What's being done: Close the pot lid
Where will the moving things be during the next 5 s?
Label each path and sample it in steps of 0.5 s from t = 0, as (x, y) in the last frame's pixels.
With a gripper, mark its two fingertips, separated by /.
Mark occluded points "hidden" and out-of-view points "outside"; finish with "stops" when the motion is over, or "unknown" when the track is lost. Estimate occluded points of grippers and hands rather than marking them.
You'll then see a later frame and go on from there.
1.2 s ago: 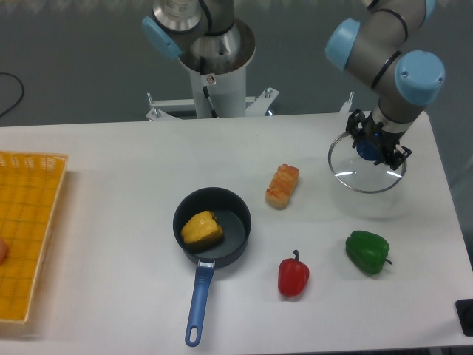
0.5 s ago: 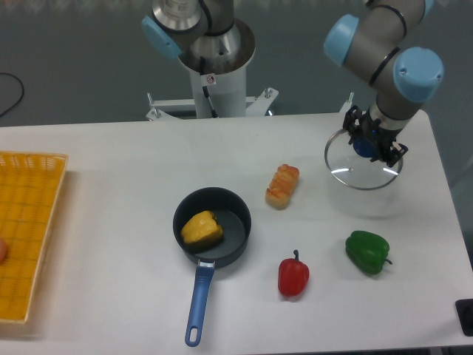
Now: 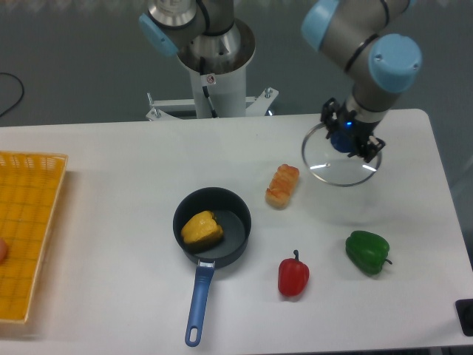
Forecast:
glass pot lid with blue knob: (341, 154) (300, 171) (258, 188) (223, 202) (214, 208) (212, 217) (212, 222) stops
gripper: (351, 155)/(330, 136) (307, 173)/(286, 154) (267, 187)/(245, 168) (227, 206)/(205, 187) (221, 209)/(200, 191) (220, 219)/(198, 201) (219, 226)/(198, 208) stops

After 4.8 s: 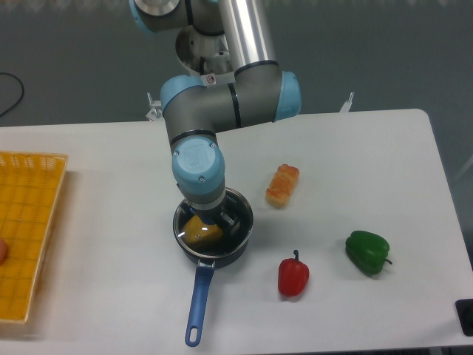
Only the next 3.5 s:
gripper: (221, 225)/(200, 207) (221, 224)/(200, 207) (222, 224)/(201, 206) (222, 225)/(201, 207) (222, 226)/(201, 207) (226, 228)/(198, 204) (230, 221)/(199, 195) (264, 206)/(231, 181)

